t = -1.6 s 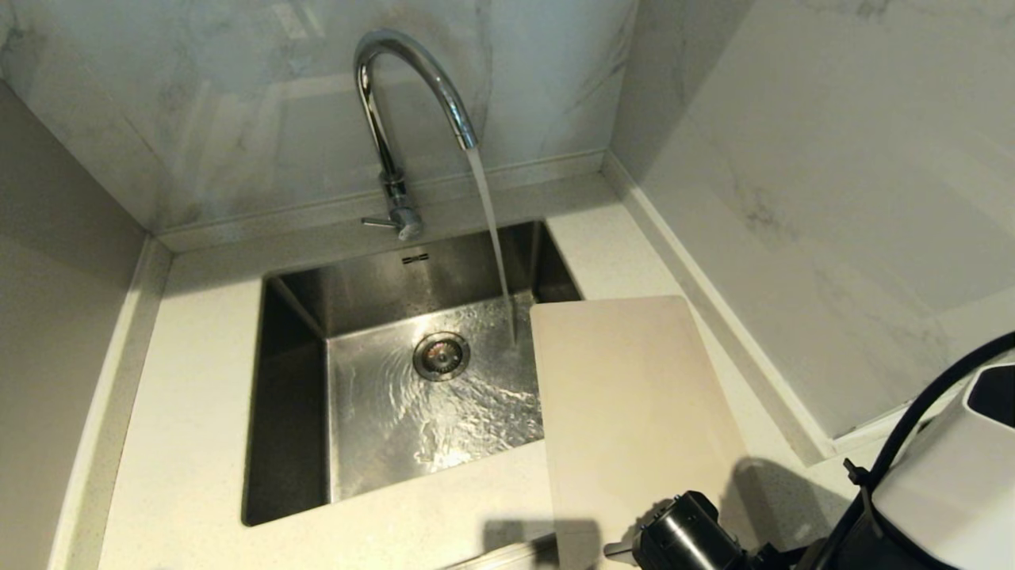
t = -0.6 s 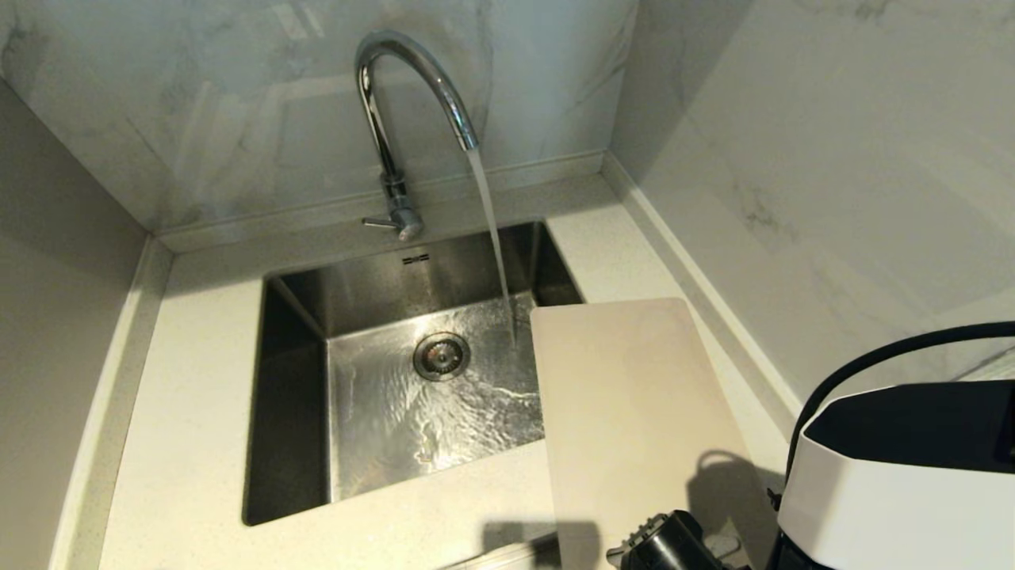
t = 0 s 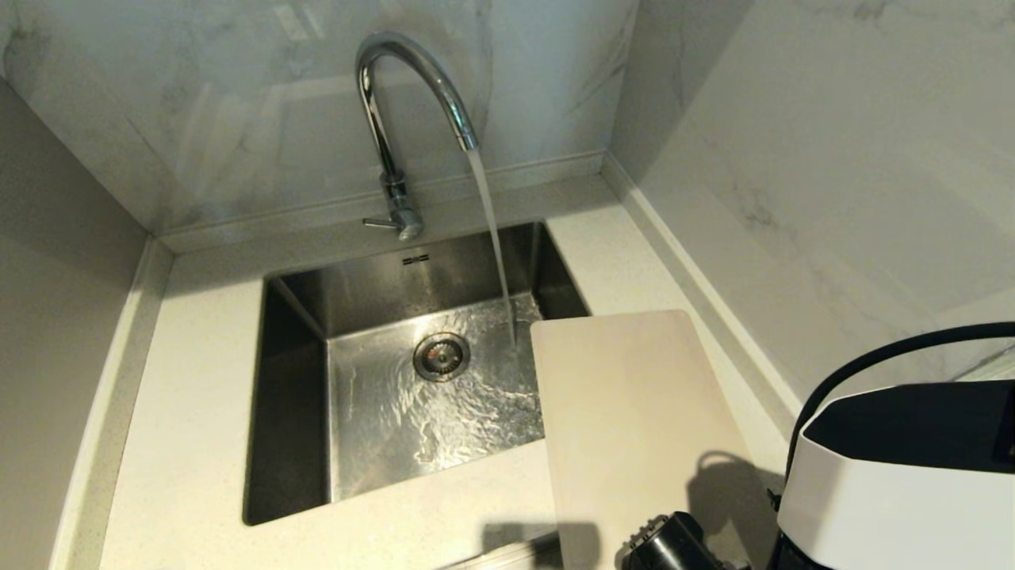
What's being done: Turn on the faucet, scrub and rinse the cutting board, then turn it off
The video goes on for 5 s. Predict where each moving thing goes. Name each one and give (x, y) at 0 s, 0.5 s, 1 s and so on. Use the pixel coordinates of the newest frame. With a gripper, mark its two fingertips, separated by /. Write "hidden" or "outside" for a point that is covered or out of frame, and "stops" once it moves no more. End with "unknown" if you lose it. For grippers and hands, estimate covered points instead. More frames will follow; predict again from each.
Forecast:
beige cutting board: (647, 464) (658, 462) (668, 460) (688, 459) (715, 458) (741, 453) (754, 418) (728, 380) (665, 396) (557, 416) (513, 394)
robot's right gripper: outside outside outside outside/(724, 559) (802, 552)/(795, 535) (830, 497)/(824, 485) (821, 426)/(817, 416) (804, 408)/(801, 398) (752, 410)/(749, 401) (645, 410)/(641, 402) (613, 371)/(607, 365)

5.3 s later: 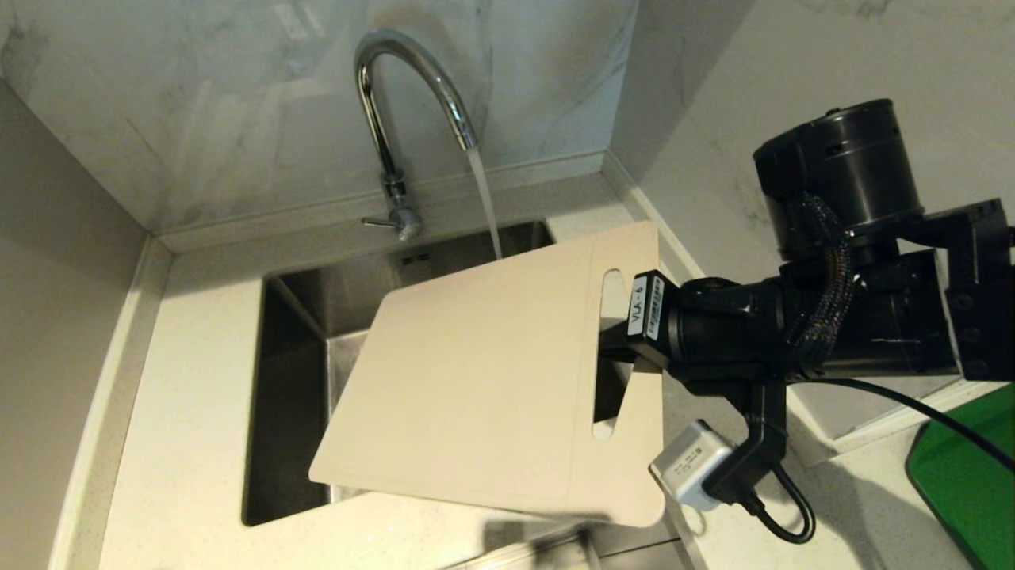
beige cutting board: (506, 378) (481, 350) (476, 342) (473, 335) (479, 327) (486, 320) (490, 313) (481, 305) (477, 313) (474, 318) (472, 324)
robot's right gripper: (600, 350)/(592, 346) (563, 324)/(557, 321) (551, 309)/(544, 306) (548, 312)/(542, 309) (557, 307)/(551, 305) (549, 302)/(544, 300) (556, 295)/(551, 293) (550, 289)/(546, 287) (544, 292)/(540, 290) (540, 295)/(535, 293) (539, 304)/(535, 302)

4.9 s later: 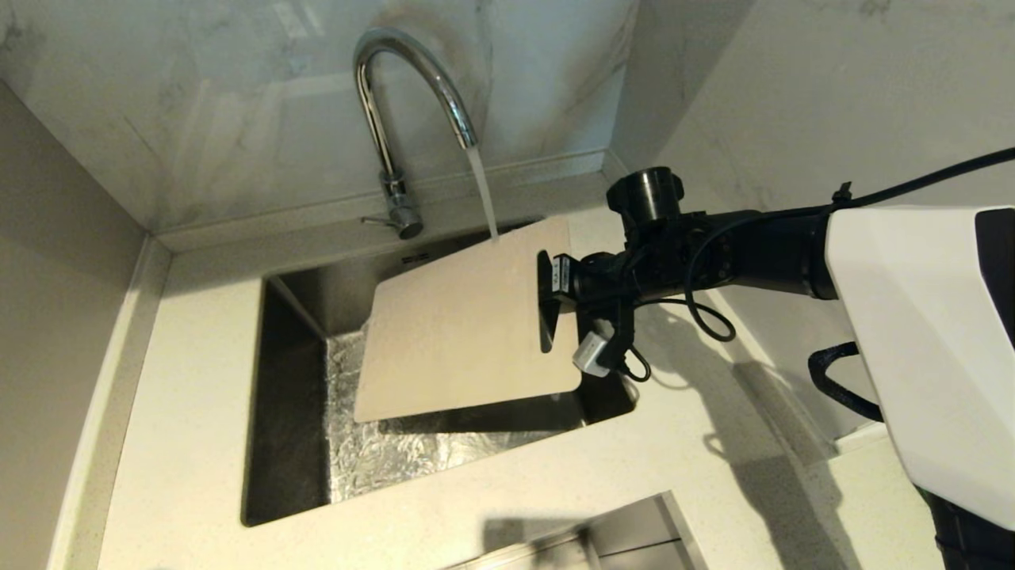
beige cutting board: (473, 325) (468, 319) (464, 313) (458, 310) (448, 319) (441, 322) (428, 329) (414, 336) (409, 341) (408, 342) (419, 347)
yellow and green sponge: hidden hidden hidden hidden hidden hidden hidden (376, 238) (396, 248) (419, 268) (427, 269)
robot's left gripper: outside outside outside outside outside outside (152, 239)/(153, 238) (320, 259)/(321, 258) (404, 253)/(406, 252) (419, 276)/(420, 275) (419, 278)/(421, 278)
robot's right gripper: (539, 301)/(535, 299) (538, 299)/(533, 297) (542, 291)/(537, 288) (546, 292)/(541, 289) (539, 298)/(534, 295) (529, 299)/(523, 296) (508, 304)/(502, 301) (502, 306)/(496, 303) (503, 309)/(497, 306) stops

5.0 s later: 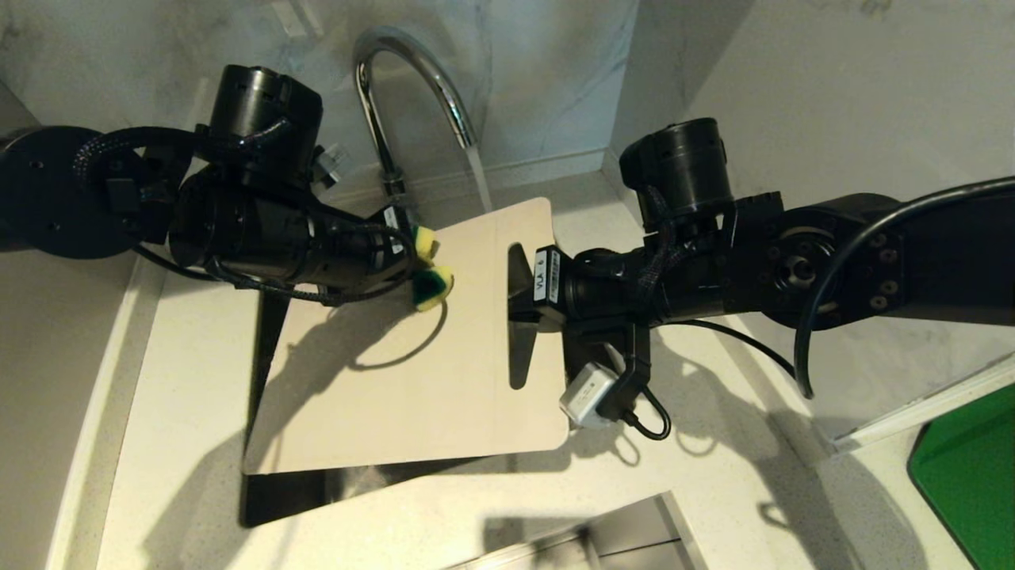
beige cutting board: (419, 347) (434, 348) (432, 344) (422, 341) (416, 340) (414, 338) (426, 337) (433, 335) (422, 333) (414, 332) (414, 320)
yellow and green sponge: (427, 269) (391, 293) (335, 311) (320, 304) (363, 296) (423, 308) (399, 335) (336, 365) (297, 363) (321, 346) (382, 372)
robot's left gripper: (419, 278)/(421, 278) (383, 302)/(384, 302) (324, 326)/(325, 326) (304, 313)/(305, 313) (373, 282)/(375, 281) (438, 311)/(439, 310) (401, 345)/(402, 345) (326, 380)/(326, 380) (284, 373)/(284, 372) (328, 347)/(329, 346) (382, 384)/(383, 383)

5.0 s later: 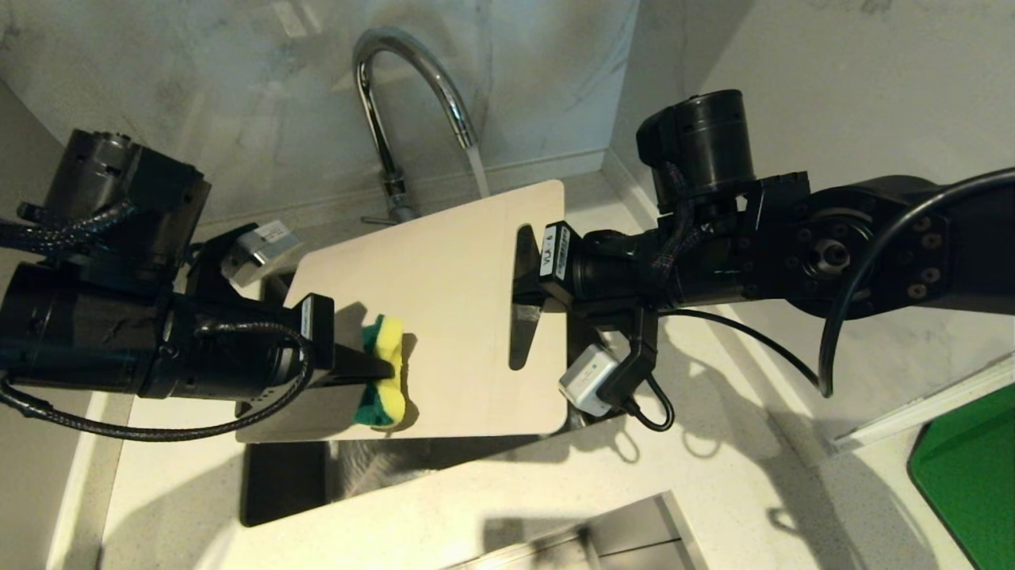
beige cutting board: (414, 320) (425, 322) (431, 323) (430, 319) (427, 320) (432, 321) (448, 319) (464, 316) (470, 310) (484, 313) (500, 317)
yellow and green sponge: (382, 372) (379, 390) (328, 402) (270, 414) (262, 380) (274, 326) (280, 274) (286, 227) (292, 229) (302, 234) (314, 242)
robot's left gripper: (382, 384)/(383, 383) (375, 402)/(376, 402) (324, 412)/(325, 411) (255, 426)/(256, 425) (261, 407)/(262, 406) (277, 300)/(278, 299) (293, 251)/(294, 250) (290, 238)/(290, 237) (296, 242)/(297, 241) (311, 250)/(311, 249) (317, 254)/(317, 253)
robot's right gripper: (512, 296)/(507, 292) (513, 297)/(508, 293) (513, 297)/(508, 294) (515, 295)/(510, 292) (517, 297)/(512, 293) (523, 300)/(518, 296) (544, 306)/(539, 303) (541, 298)/(536, 295) (547, 292)/(543, 289) (552, 298)/(547, 295) (563, 290)/(559, 288)

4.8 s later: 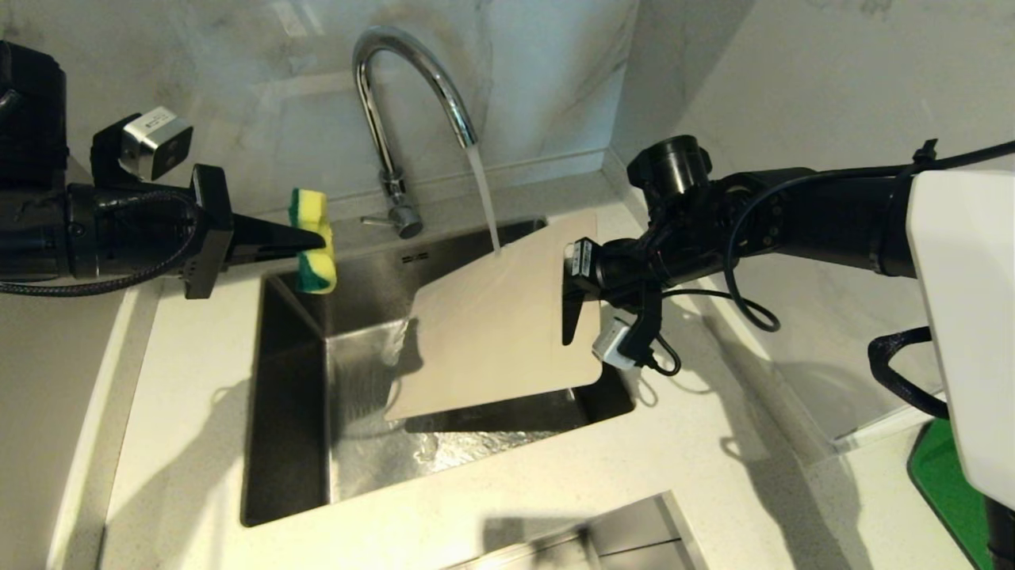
beige cutting board: (501, 321) (499, 310) (496, 298) (483, 301) (469, 304) (449, 314) (436, 323) (430, 319) (424, 315) (419, 311) (427, 298)
yellow and green sponge: (312, 241) (316, 243) (319, 245) (323, 249) (327, 252) (339, 264) (354, 280) (362, 275) (371, 269) (376, 268) (320, 314)
robot's left gripper: (316, 254)/(317, 253) (318, 254)/(318, 254) (322, 257)/(323, 256) (323, 259)/(324, 258) (329, 264)/(329, 263) (343, 275)/(343, 275) (356, 291)/(357, 290) (383, 259)/(384, 258) (402, 258)/(403, 258) (375, 279)/(375, 278) (317, 329)/(318, 328)
robot's right gripper: (563, 297)/(559, 295) (562, 282)/(558, 280) (560, 279)/(556, 277) (552, 282)/(548, 280) (537, 284)/(532, 281) (522, 288)/(517, 286) (514, 295)/(509, 292) (495, 289)/(489, 286) (492, 284)/(487, 280) (494, 277)/(488, 274) (494, 267)/(489, 264)

